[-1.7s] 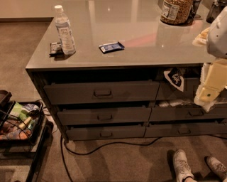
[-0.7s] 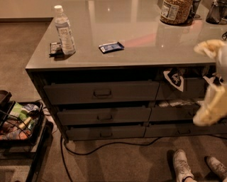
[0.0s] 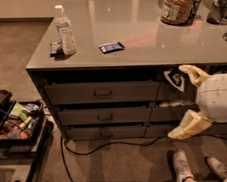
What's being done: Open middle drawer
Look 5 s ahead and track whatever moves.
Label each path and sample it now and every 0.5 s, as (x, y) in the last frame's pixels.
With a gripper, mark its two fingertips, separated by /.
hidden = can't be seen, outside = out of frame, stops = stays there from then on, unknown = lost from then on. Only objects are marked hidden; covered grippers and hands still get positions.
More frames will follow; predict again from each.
robot gripper: (180, 68)/(170, 135) (180, 61)/(167, 130) (170, 63)/(161, 128) (160, 71)/(154, 126) (159, 79)/(152, 126) (157, 78)/(152, 126) (150, 88)/(149, 134) (141, 99)/(146, 142) (138, 102)/(144, 144) (128, 108)/(135, 148) (125, 110)/(130, 148)

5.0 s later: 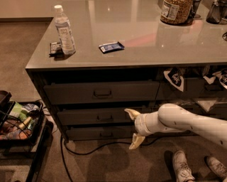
robot gripper: (125, 110)/(130, 148) (126, 111)/(129, 147) (128, 112)/(129, 145) (129, 111)/(129, 144) (129, 109)/(128, 142) (128, 107)/(127, 138) (128, 104)/(126, 134) (128, 102)/(124, 130) (127, 102)/(123, 130) (126, 103)/(121, 128) (126, 103)/(122, 128)

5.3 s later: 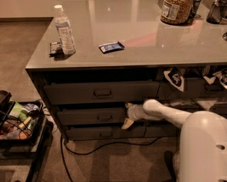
robot gripper: (126, 103)/(122, 128) (122, 105)/(120, 123) (121, 106)/(120, 118) (121, 107)/(120, 116) (121, 106)/(120, 116) (121, 106)/(120, 115) (120, 107)/(120, 115) stops

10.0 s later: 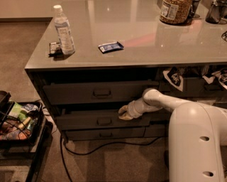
robot gripper: (118, 113)/(119, 117) (118, 115)/(118, 117) (117, 116)/(117, 118) (116, 124)/(116, 126) (113, 143)/(113, 145) (114, 148)/(115, 157) (116, 139)/(115, 166) (116, 137)/(117, 170) (117, 135)/(118, 173) (121, 137)/(124, 179) (121, 139)/(123, 177)

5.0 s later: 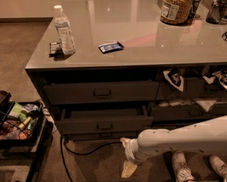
robot gripper: (121, 139)/(123, 177) (120, 149)/(121, 165) (121, 156)/(121, 158) (122, 150)/(122, 152) (124, 142)/(124, 144) (124, 134)/(123, 136) (123, 127)/(122, 130) (122, 122)/(122, 124) (124, 117)/(123, 119) (126, 113)/(126, 116) (127, 111)/(127, 113)

